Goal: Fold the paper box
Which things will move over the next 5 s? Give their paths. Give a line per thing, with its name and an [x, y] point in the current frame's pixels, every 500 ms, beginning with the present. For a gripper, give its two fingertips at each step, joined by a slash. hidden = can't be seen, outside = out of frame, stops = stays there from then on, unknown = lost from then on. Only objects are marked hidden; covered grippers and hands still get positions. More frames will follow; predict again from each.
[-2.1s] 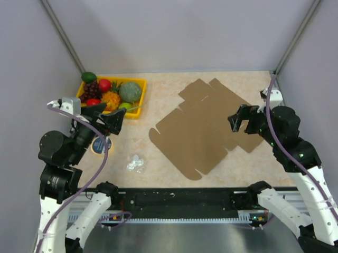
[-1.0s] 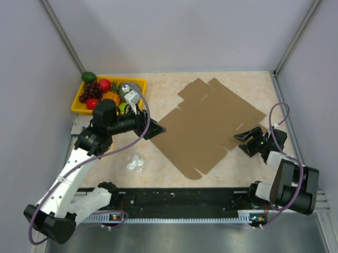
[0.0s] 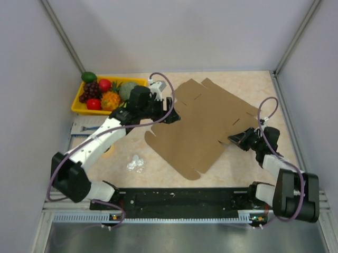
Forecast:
brown cardboard box blank: [200, 127] [199, 130] [198, 137] [199, 141] [201, 141] [200, 140] [201, 136] [203, 133] stops
robot's left gripper: [168, 116]/[179, 117] [179, 107]/[189, 106] [161, 91]/[172, 90] [157, 101]/[166, 98] [170, 103]/[175, 101] [175, 101]/[175, 101] [176, 89]/[176, 89] [179, 87]/[179, 87] [182, 87]/[182, 87] [183, 89]/[183, 89] [168, 78]/[174, 83]
robot's right gripper: [229, 137]/[229, 137] [232, 131]/[232, 131] [229, 141]/[229, 141] [234, 144]/[234, 144] [234, 144]/[234, 144] [230, 140]/[238, 146] [245, 102]/[258, 108] [232, 84]/[243, 81] [224, 86]/[232, 79] [219, 87]/[221, 85] [215, 90]/[215, 90]

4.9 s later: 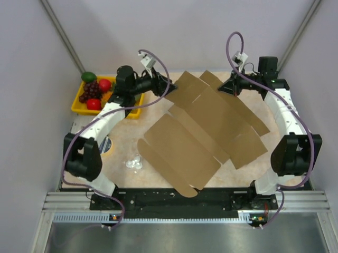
brown cardboard box blank: [203, 133] [203, 133] [204, 133] [207, 136] [203, 141] [206, 140] [209, 140] [206, 140] [206, 142] [209, 143] [205, 146]
robot's left gripper: [172, 81]/[177, 86] [161, 99]/[169, 101] [171, 107]/[176, 108] [178, 111]/[179, 111] [177, 114]/[183, 116] [181, 116]/[184, 116] [180, 119]/[180, 119] [178, 118]/[178, 118] [181, 122]/[181, 122] stops
robot's right gripper: [217, 89]/[217, 89] [216, 89]/[216, 89] [216, 88]/[216, 88] [212, 92]/[212, 92] [209, 96]/[209, 96] [209, 97]/[209, 97] [216, 94]/[216, 94] [220, 95]/[220, 95] [211, 95]/[217, 94] [213, 95]/[231, 94] [205, 103]/[210, 104]

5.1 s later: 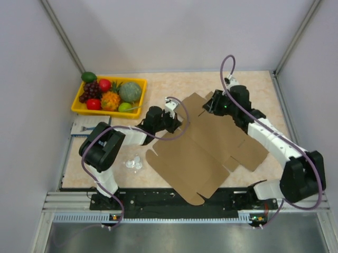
brown cardboard box blank: [204, 146] [205, 146] [204, 144] [204, 144] [203, 144] [199, 146] [193, 150] [193, 149] [195, 146] [199, 139] [200, 139]
small clear plastic bag: [134, 163] [134, 163] [134, 163] [134, 163] [134, 163] [132, 165] [130, 168] [127, 170] [125, 172] stops
robot's left gripper: [182, 123]/[182, 123] [181, 123]/[181, 123] [180, 121]/[180, 121] [181, 120]/[181, 120] [181, 119]/[181, 119] [180, 120]/[180, 120] [179, 127]/[182, 128] [170, 130]/[178, 133] [171, 101]/[180, 105] [175, 81]/[185, 89] [182, 84]/[186, 89]
robot's right gripper: [203, 106]/[207, 107] [225, 88]/[236, 90] [227, 98]/[234, 100] [227, 105]/[230, 106] [222, 108]/[223, 109] [214, 99]/[214, 99] [204, 109]/[204, 109] [204, 117]/[204, 117] [208, 98]/[208, 98] [207, 95]/[207, 95] [206, 95]/[206, 95]

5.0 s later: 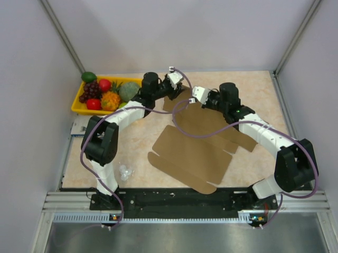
brown cardboard box blank: [200, 139] [200, 137] [200, 137] [200, 136] [199, 136] [199, 137] [201, 137] [208, 141] stops
robot's left gripper: [182, 84]/[185, 88] [183, 91]/[183, 91] [183, 94]/[183, 94] [182, 94]/[182, 94] [180, 96]/[180, 96] [180, 96]/[180, 96] [175, 101]/[181, 104] [159, 108]/[162, 109] [174, 108]/[174, 108] [184, 107]/[184, 107] [175, 117]/[177, 117]
robot's right gripper: [206, 95]/[206, 95] [205, 93]/[207, 90] [208, 100]/[226, 91] [209, 107]/[222, 118] [209, 100]/[208, 115] [210, 100]/[209, 104] [209, 104]/[209, 104] [214, 107]/[214, 107] [211, 106]/[211, 106] [209, 106]/[209, 106] [210, 108]/[210, 108]

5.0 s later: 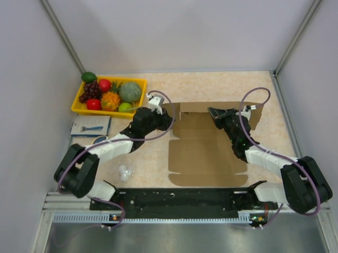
robot's left gripper: [171, 118]/[174, 118] [145, 112]/[159, 114] [164, 118]/[165, 119] [175, 124]/[178, 124] [183, 133]/[189, 139] [174, 133]/[176, 135] [150, 126]/[161, 132] [147, 110]/[152, 110] [169, 124]/[177, 131] [175, 121]/[186, 129] [177, 119]/[187, 125]

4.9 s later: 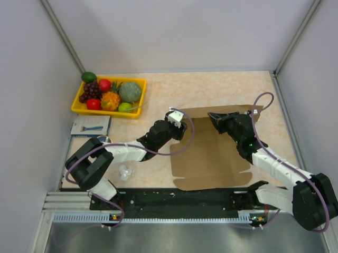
brown cardboard box blank: [213, 145] [212, 146] [209, 146] [209, 147] [207, 147] [209, 146] [208, 146] [202, 146] [190, 148] stops
robot's left gripper: [178, 121]/[186, 126] [177, 118]/[185, 121] [178, 116]/[179, 116] [171, 121]/[182, 125] [177, 120]/[177, 120] [160, 128]/[177, 133] [168, 123]/[182, 127] [173, 119]/[173, 119] [163, 121]/[163, 121] stops
robot's right gripper: [209, 114]/[209, 114] [208, 115]/[208, 115] [210, 114]/[210, 114] [208, 115]/[208, 115] [208, 115]/[208, 115] [207, 114]/[207, 114] [207, 115]/[207, 115] [205, 114]/[206, 123] [207, 122]/[221, 125] [210, 119]/[222, 120] [211, 115]/[218, 120]

